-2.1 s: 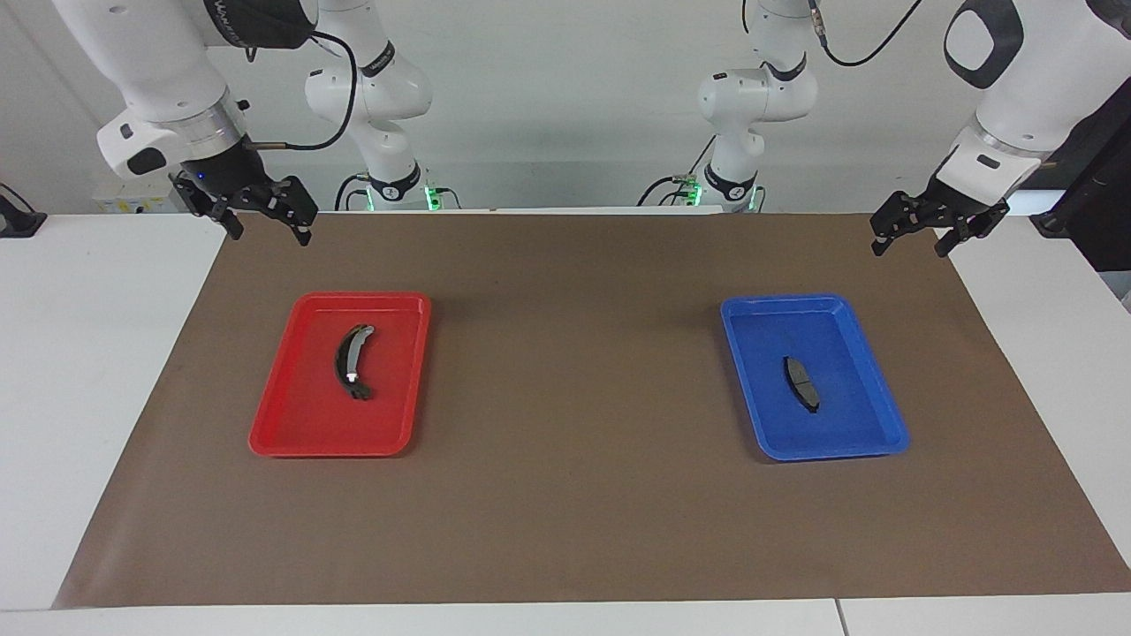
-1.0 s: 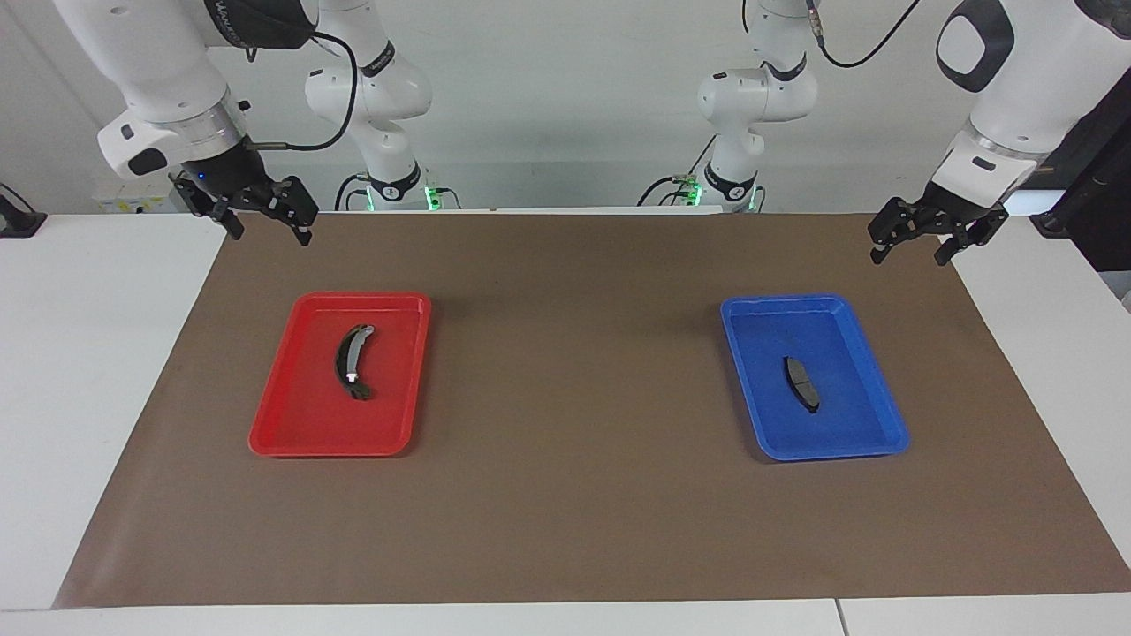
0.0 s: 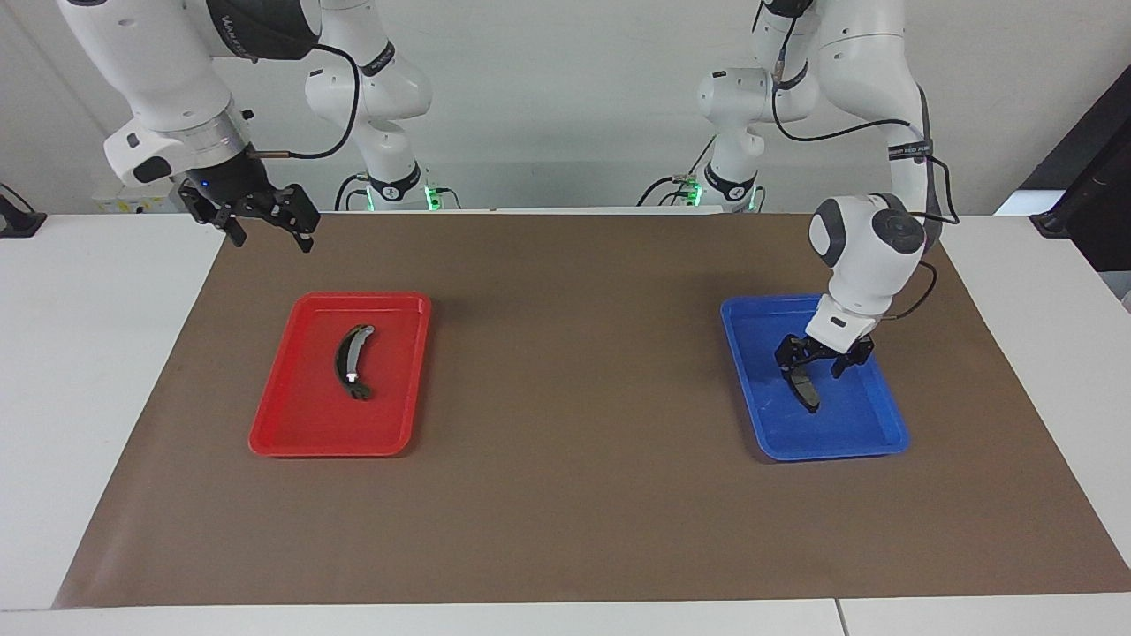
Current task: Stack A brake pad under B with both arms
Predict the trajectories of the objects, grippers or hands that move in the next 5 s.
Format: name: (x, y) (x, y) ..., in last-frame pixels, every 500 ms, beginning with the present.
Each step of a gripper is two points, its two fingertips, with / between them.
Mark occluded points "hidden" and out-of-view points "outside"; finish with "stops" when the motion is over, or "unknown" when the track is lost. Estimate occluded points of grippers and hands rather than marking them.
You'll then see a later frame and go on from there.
curved brake shoe with silver edge: (355, 362) (355, 362) (355, 362) (355, 362) (355, 362) (353, 361) (361, 359) (429, 354) (543, 349) (572, 355) (584, 360)
flat dark grey brake pad: (802, 383) (802, 383) (797, 375) (744, 362) (645, 363) (603, 368) (590, 373) stops
robot's left gripper: (792, 377)/(838, 376) (787, 385)/(828, 383) (796, 377)/(816, 376) (733, 359)/(754, 359) (627, 356)/(647, 357) (581, 371)/(599, 372) (586, 364)/(633, 365) (705, 330)/(757, 332) (833, 286)/(889, 285) (887, 254)/(948, 255) (880, 254)/(940, 256)
robot's right gripper: (241, 239)/(303, 245) (279, 284)/(338, 284) (310, 348)/(362, 344) (317, 362)/(366, 357) (323, 367)/(369, 362) (336, 370)/(358, 367) (331, 366)/(354, 363) (423, 356)/(446, 354) (533, 355)/(555, 354) (557, 366)/(579, 365) (563, 369)/(584, 367)

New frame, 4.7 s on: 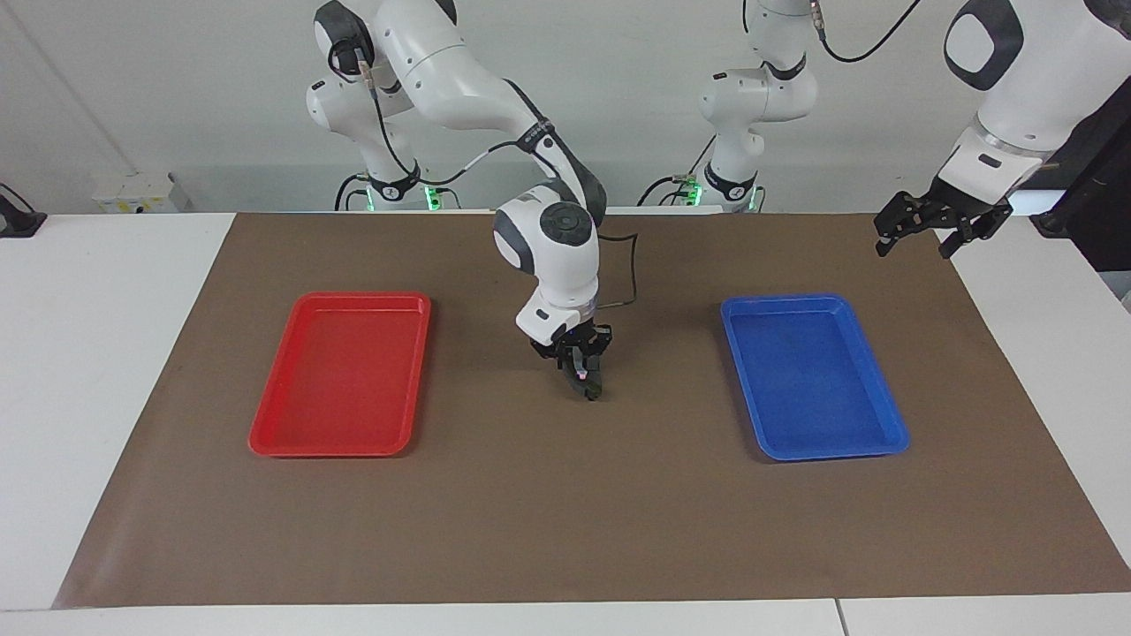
robot's right gripper: (561, 367)/(582, 366) (567, 368)/(589, 367) (566, 371)/(588, 369) (566, 371)/(587, 370) (561, 370)/(601, 368) (482, 370)/(536, 374) (345, 325)/(405, 332) (271, 258)/(332, 270) (225, 224)/(289, 232) (237, 230)/(299, 239) (240, 230)/(303, 238)

